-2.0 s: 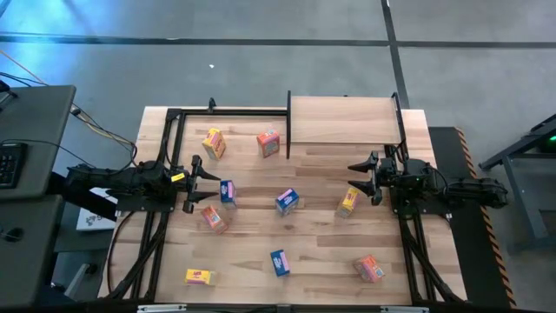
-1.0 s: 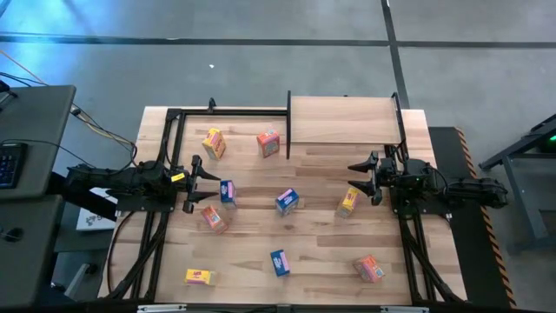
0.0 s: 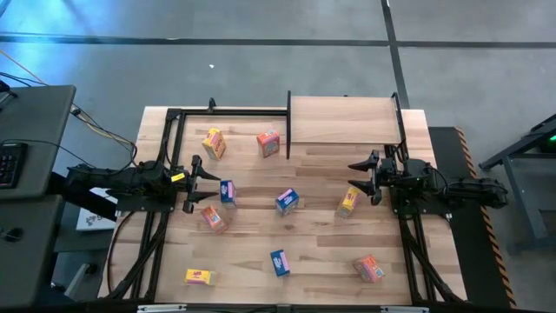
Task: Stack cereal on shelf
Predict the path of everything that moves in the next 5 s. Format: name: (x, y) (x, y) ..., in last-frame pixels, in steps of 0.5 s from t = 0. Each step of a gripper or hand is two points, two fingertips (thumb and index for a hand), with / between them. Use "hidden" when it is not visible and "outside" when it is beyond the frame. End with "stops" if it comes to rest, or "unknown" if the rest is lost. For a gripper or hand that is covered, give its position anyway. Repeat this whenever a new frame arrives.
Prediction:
robot's right gripper: (348, 180)/(348, 167) (352, 177)/(352, 163) (356, 167)/(356, 153) (352, 171)/(352, 155) (353, 185)/(347, 169) (354, 200)/(346, 185) (356, 206)/(347, 192) (355, 207)/(346, 194) (354, 206)/(346, 195) (352, 205)/(347, 197) (345, 196)/(342, 189)

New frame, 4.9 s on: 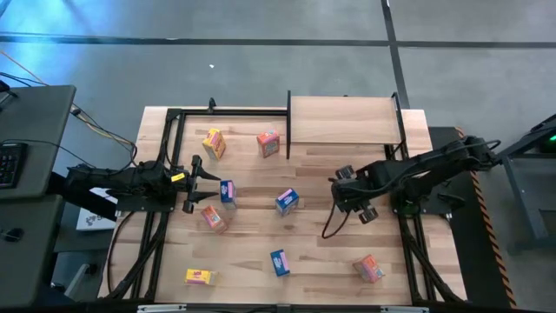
yellow cereal box: (348, 203) hidden hidden hidden (347, 83) (342, 88) (337, 93) (338, 97) (342, 101) stops
hand on the right: outside outside outside outside (408, 310)/(420, 302) (402, 310)/(412, 302) (396, 311)/(404, 303) (394, 311)/(402, 303) (392, 311)/(401, 303) (393, 309)/(402, 301) (393, 307)/(403, 297)
robot's right gripper: (348, 201)/(344, 194) (341, 167)/(340, 159) (346, 108)/(349, 100) (352, 74)/(355, 66) (351, 86)/(353, 79) (344, 94)/(345, 87) (342, 96)/(344, 89) (342, 96)/(343, 89) (343, 103)/(345, 96) stops

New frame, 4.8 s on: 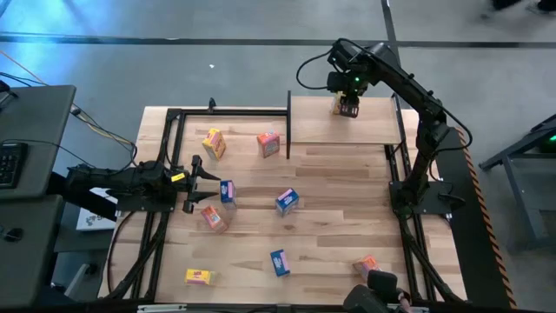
hand on the right: (393, 308)/(402, 298) (393, 305)/(403, 294) (394, 303)/(406, 292) (402, 305)/(413, 294) outside outside outside outside outside outside outside
robot's right gripper: (345, 104)/(347, 95) (345, 104)/(347, 95) (347, 103)/(349, 91) (349, 100)/(351, 88) (356, 95)/(360, 82) (355, 106)/(359, 93) (351, 130)/(352, 117) (345, 142)/(345, 128) (340, 142)/(342, 127) stops

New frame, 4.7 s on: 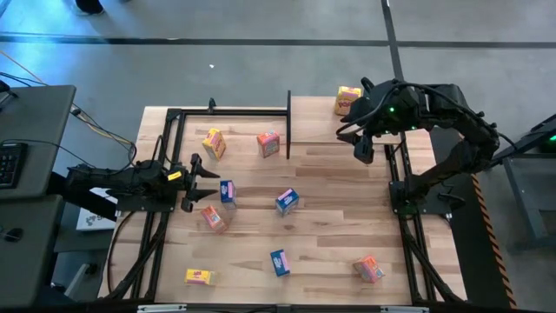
robot's left gripper: (220, 178)/(218, 191) (219, 167)/(218, 183) (210, 157)/(208, 173) (216, 159)/(213, 177) (221, 176)/(215, 193) (220, 193)/(212, 210) (221, 204)/(212, 221) (220, 210)/(211, 226) stops
robot's right gripper: (339, 138)/(342, 122) (338, 138)/(342, 122) (334, 136)/(337, 120) (335, 138)/(337, 122) (335, 138)/(337, 122) (332, 145)/(335, 130) (331, 158)/(333, 144) (328, 161)/(331, 148) stops

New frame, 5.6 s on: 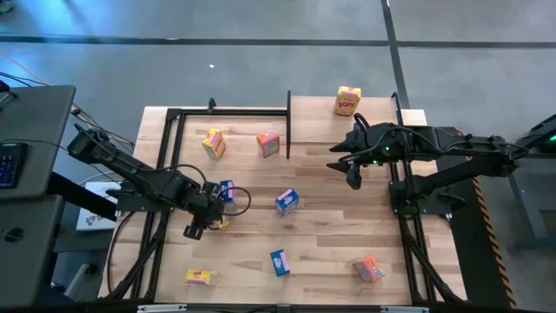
orange cereal box: (215, 220) (224, 223) (240, 206) (258, 161) (276, 123) (291, 110) (297, 99) (302, 94) (304, 99) stops
robot's left gripper: (216, 212)/(212, 223) (222, 216)/(218, 225) (237, 200)/(235, 210) (253, 150)/(253, 161) (268, 119)/(270, 129) (284, 101)/(286, 111) (292, 86)/(295, 96) (297, 89)/(299, 99) (299, 94)/(300, 103) stops
robot's right gripper: (327, 164)/(330, 151) (327, 164)/(330, 151) (327, 166)/(330, 152) (330, 166)/(332, 152) (340, 170)/(342, 156) (344, 172)/(346, 159) (339, 173)/(341, 160) stops

